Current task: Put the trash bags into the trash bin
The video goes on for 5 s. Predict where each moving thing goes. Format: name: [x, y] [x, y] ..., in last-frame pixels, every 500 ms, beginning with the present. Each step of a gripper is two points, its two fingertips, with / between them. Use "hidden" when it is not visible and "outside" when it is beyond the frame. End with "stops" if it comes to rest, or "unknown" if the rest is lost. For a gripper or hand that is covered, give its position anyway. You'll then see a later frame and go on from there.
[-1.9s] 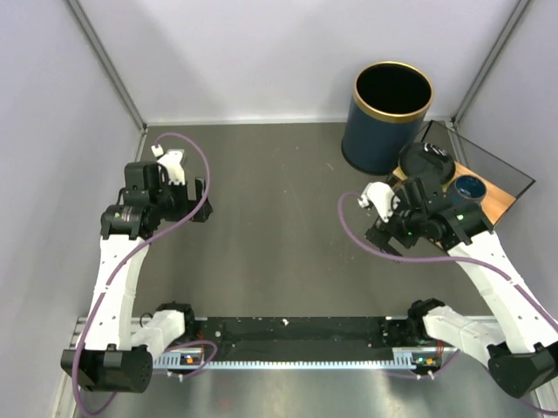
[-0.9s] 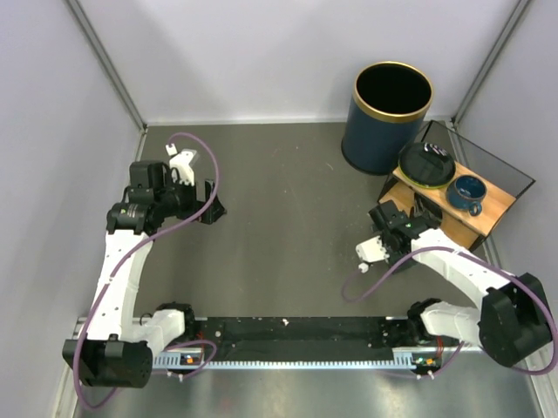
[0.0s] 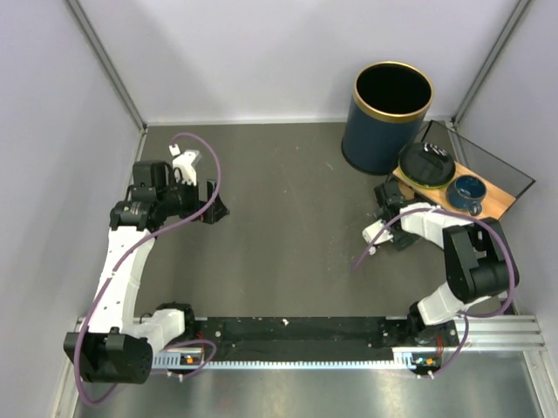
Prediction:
black trash bag roll: hidden hidden hidden hidden [327, 216] [311, 244] [307, 247] [311, 249] stops
black trash bag: hidden hidden hidden hidden [319, 204] [311, 223] [304, 220] [305, 223] [303, 228] [293, 235] [281, 236]
robot's left gripper: [204, 206]/[228, 211] [205, 208]/[229, 212] [205, 207]/[229, 213] [210, 215]/[233, 221] [219, 218]/[238, 231] [258, 226]/[268, 251] [301, 224]/[308, 253] [306, 223]/[318, 247] [303, 228]/[308, 234] [276, 219]/[276, 219] [260, 219]/[260, 219]
robot's right gripper: [424, 227]/[409, 207] [425, 222]/[415, 210] [413, 214]/[413, 214] [368, 227]/[368, 227] [316, 212]/[316, 212] [305, 243]/[306, 243] [290, 218]/[310, 226] [290, 214]/[309, 225] [287, 216]/[304, 229] [290, 195]/[305, 200] [322, 245]/[333, 237]

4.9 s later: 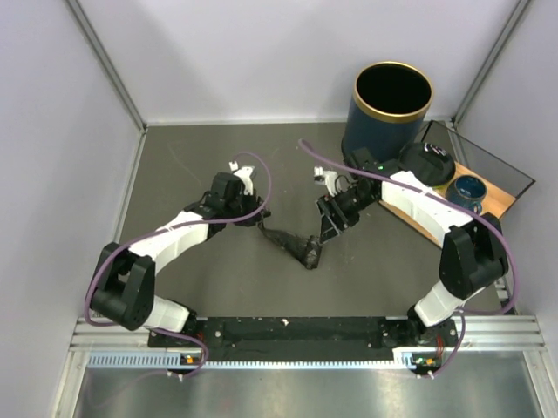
black trash bag roll: [312, 253] [307, 253] [310, 255] [315, 256] [320, 249] [314, 241] [297, 242] [307, 245] [314, 246] [328, 247] [330, 247]
black trash bag: [282, 238] [273, 225] [271, 224] [271, 231] [270, 236] [265, 224] [261, 220] [264, 217] [264, 209] stops
robot's left gripper: [262, 218]/[262, 218] [256, 203]/[256, 203] [250, 200]/[250, 200] [245, 207]/[245, 207] [239, 211]/[239, 211] [236, 204]/[236, 204] [242, 197]/[242, 197] [245, 189]/[245, 189] [242, 182]/[242, 182] [240, 179]/[240, 179] [238, 178]/[238, 178]
robot's right gripper: [321, 241]/[331, 234] [323, 248]/[341, 248] [314, 257]/[330, 263] [311, 271]/[327, 264] [321, 261]/[332, 252] [334, 252]/[349, 240] [326, 255]/[343, 249] [319, 255]/[337, 254] [322, 253]/[342, 253] stops

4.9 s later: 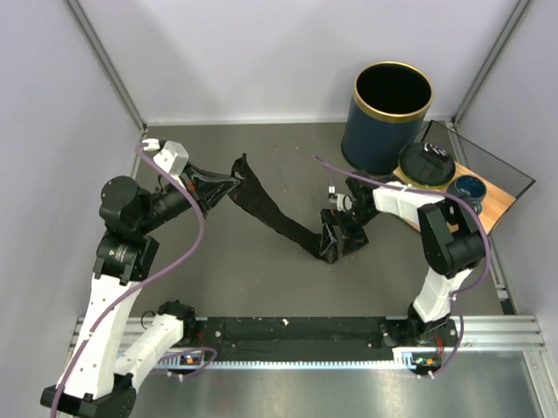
black trash bag roll: [330, 247] [330, 247] [324, 247] [326, 221] [326, 234] [326, 247] [326, 247] [330, 237] [333, 225] [339, 214] [366, 208]
black trash bag: [266, 209] [265, 209] [259, 235] [253, 246] [256, 248] [259, 250] [258, 252] [248, 255] [248, 259] [245, 264] [241, 265]
robot's left gripper: [238, 178]/[238, 178] [237, 178]/[237, 178] [225, 191]/[225, 191] [215, 203]/[237, 211] [261, 205]/[265, 232] [297, 217]/[292, 249] [306, 240]/[305, 244] [298, 244]/[298, 244] [297, 243]/[297, 243] [286, 262]/[286, 262] [274, 253]/[274, 253]
robot's right gripper: [322, 253]/[343, 254] [318, 248]/[336, 251] [325, 249]/[325, 249] [326, 222]/[326, 222] [324, 230]/[324, 230] [323, 250]/[323, 250] [325, 249]/[325, 249] [329, 234]/[329, 234] [330, 227]/[330, 227] [343, 210]/[343, 210] [373, 227]/[373, 227]

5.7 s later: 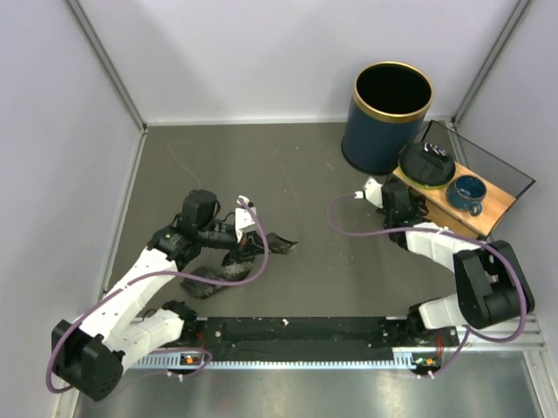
black trash bag: [235, 266] [234, 265] [232, 264] [233, 259] [260, 247] [269, 243] [269, 230] [270, 207] [272, 192] [283, 220] [288, 224]
robot's left gripper: [271, 251]/[271, 251] [270, 251]/[270, 251] [270, 251]/[270, 251] [277, 222]/[277, 222] [260, 170]/[269, 187] [192, 220]/[204, 230] [180, 214]/[198, 223] [186, 209]/[200, 216] [218, 184]/[229, 204] [248, 182]/[253, 204] [267, 198]/[267, 198]
robot's right gripper: [413, 203]/[413, 203] [410, 211]/[418, 199] [395, 223]/[410, 201] [355, 222]/[372, 198] [346, 223]/[362, 206] [268, 239]/[277, 226] [220, 268]/[233, 262] [235, 242]/[235, 242] [270, 182]/[270, 182] [281, 199]/[281, 199] [279, 205]/[279, 205]

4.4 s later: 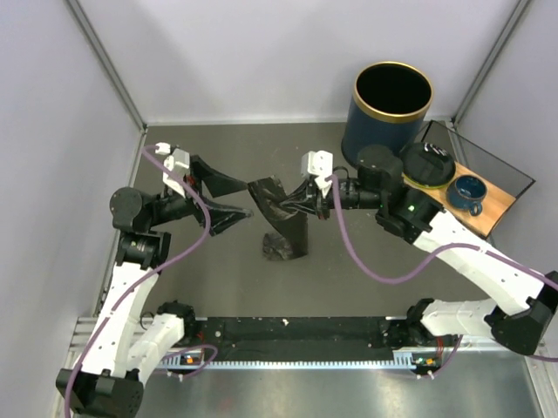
black trash bag: [282, 219] [288, 223] [277, 219] [281, 220] [286, 222] [285, 231] [283, 239] [285, 239] [288, 239] [295, 240] [298, 244]
robot's left gripper: [248, 185]/[252, 210] [263, 195]/[264, 200] [265, 199]/[265, 199] [270, 197]/[270, 197] [265, 193]/[268, 201] [263, 200]/[264, 209] [260, 204]/[261, 217] [268, 206]/[269, 211] [271, 209]/[271, 209] [268, 214]/[268, 214] [269, 213]/[270, 220]
robot's right gripper: [280, 202]/[280, 202] [279, 205]/[279, 205] [290, 208]/[300, 182] [265, 212]/[272, 188] [273, 202]/[273, 202] [280, 207]/[280, 207] [279, 214]/[279, 214] [280, 216]/[280, 216] [279, 217]/[279, 217] [293, 215]/[293, 215] [297, 218]/[297, 218]

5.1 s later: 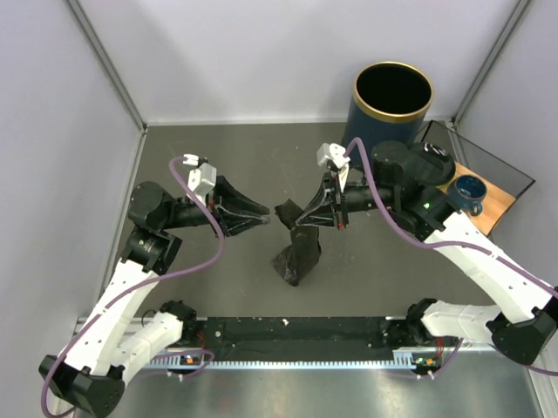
black trash bag: [297, 245] [296, 248] [295, 250] [295, 252] [295, 253] [295, 253] [295, 253] [293, 245] [287, 227] [278, 234] [274, 232]
robot's left gripper: [270, 211]/[270, 218] [279, 217]/[278, 227] [278, 225]/[278, 225] [277, 228]/[277, 229] [278, 224]/[278, 224] [280, 214]/[280, 214] [281, 215]/[281, 215] [276, 220]/[276, 220] [267, 202]/[267, 202] [274, 196]/[274, 196] [273, 199]/[273, 199]
robot's right gripper: [296, 220]/[296, 220] [292, 226]/[292, 226] [290, 228]/[290, 228] [289, 229]/[289, 229] [290, 232]/[289, 220] [292, 215]/[294, 203] [280, 218]/[281, 212] [293, 206]/[293, 206] [317, 184]/[317, 184] [284, 212]/[290, 191] [274, 202]/[275, 200]

